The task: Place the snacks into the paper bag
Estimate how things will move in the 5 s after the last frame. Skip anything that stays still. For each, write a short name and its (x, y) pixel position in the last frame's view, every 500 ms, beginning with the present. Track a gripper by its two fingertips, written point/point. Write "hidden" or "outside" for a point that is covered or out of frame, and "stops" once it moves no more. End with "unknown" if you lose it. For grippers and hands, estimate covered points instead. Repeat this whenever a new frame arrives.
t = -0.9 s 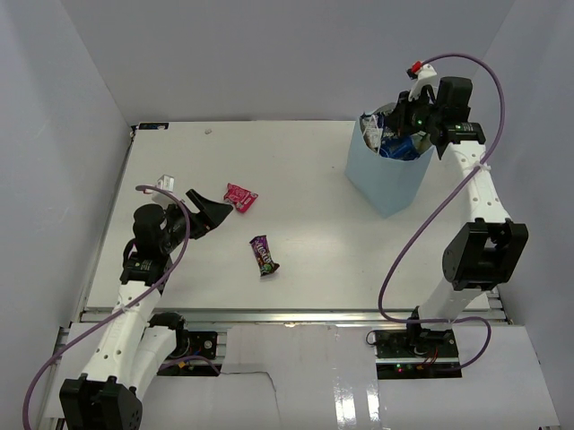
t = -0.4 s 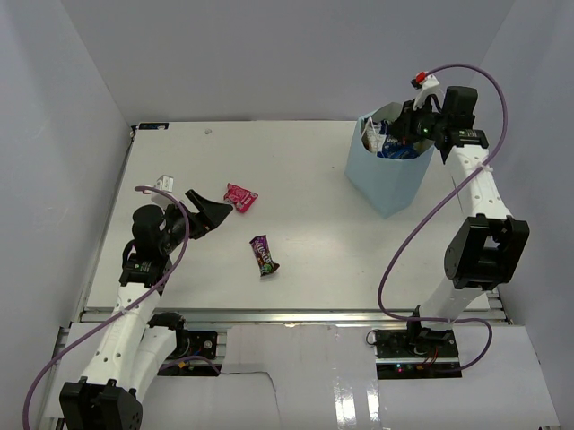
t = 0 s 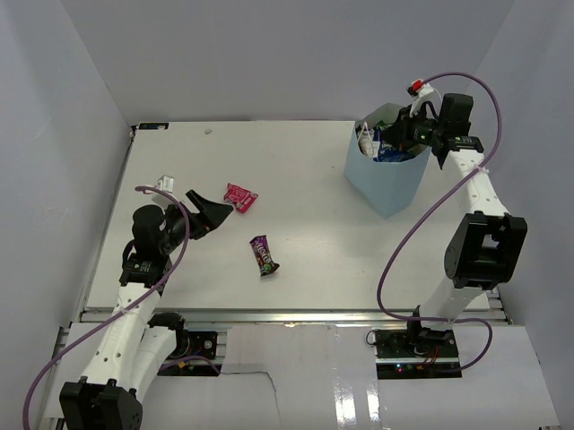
purple candy packet: (264, 255) (264, 255) (264, 255) (264, 255) (264, 255) (264, 254) (304, 196) (399, 89) (406, 129) stops
robot's left gripper: (215, 215)/(231, 206) (217, 216)/(233, 207) (216, 216)/(233, 207) (207, 224)/(225, 211) (192, 238)/(207, 219) (196, 241)/(211, 222) (210, 232)/(225, 217) (219, 222)/(235, 210) (219, 218)/(235, 208) (220, 202)/(236, 195) (227, 194)/(234, 191)
robot's right gripper: (381, 135)/(382, 135) (375, 141)/(390, 135) (385, 102)/(406, 86) (287, 214)/(292, 192) (262, 254)/(277, 241) (263, 258)/(266, 256) (287, 193)/(287, 193) (401, 81)/(401, 81) (402, 132)/(413, 127) (387, 136)/(403, 120) (374, 162)/(384, 146)

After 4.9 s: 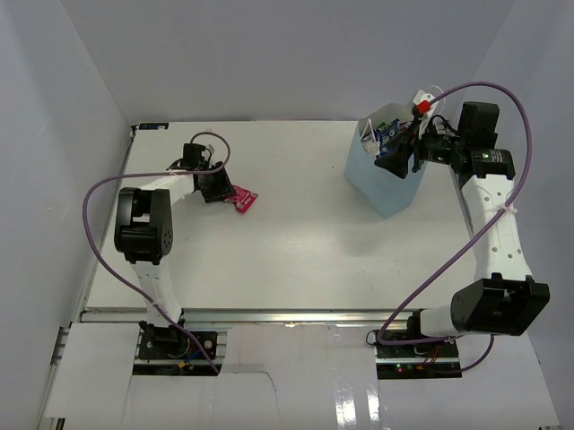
red snack packet: (240, 197) (263, 211) (283, 225) (291, 231) (294, 225) (351, 151) (393, 113) (378, 134) (372, 138) stops
robot's left gripper: (224, 198)/(235, 193) (236, 194)/(238, 193) (278, 221)/(279, 221) (283, 223)/(284, 224) (277, 211)/(285, 214) (246, 196)/(266, 201) (247, 206)/(267, 209) (248, 206)/(268, 208) (246, 204)/(267, 207) (239, 194)/(262, 197) (230, 196)/(255, 199)
robot's right gripper: (375, 161)/(385, 144) (365, 173)/(371, 153) (296, 217)/(302, 193) (287, 230)/(291, 217) (290, 230)/(290, 229) (337, 131)/(338, 129) (399, 107)/(401, 106) (376, 138)/(378, 136) (388, 126)/(414, 110) (394, 152)/(422, 139) (406, 163)/(439, 156)

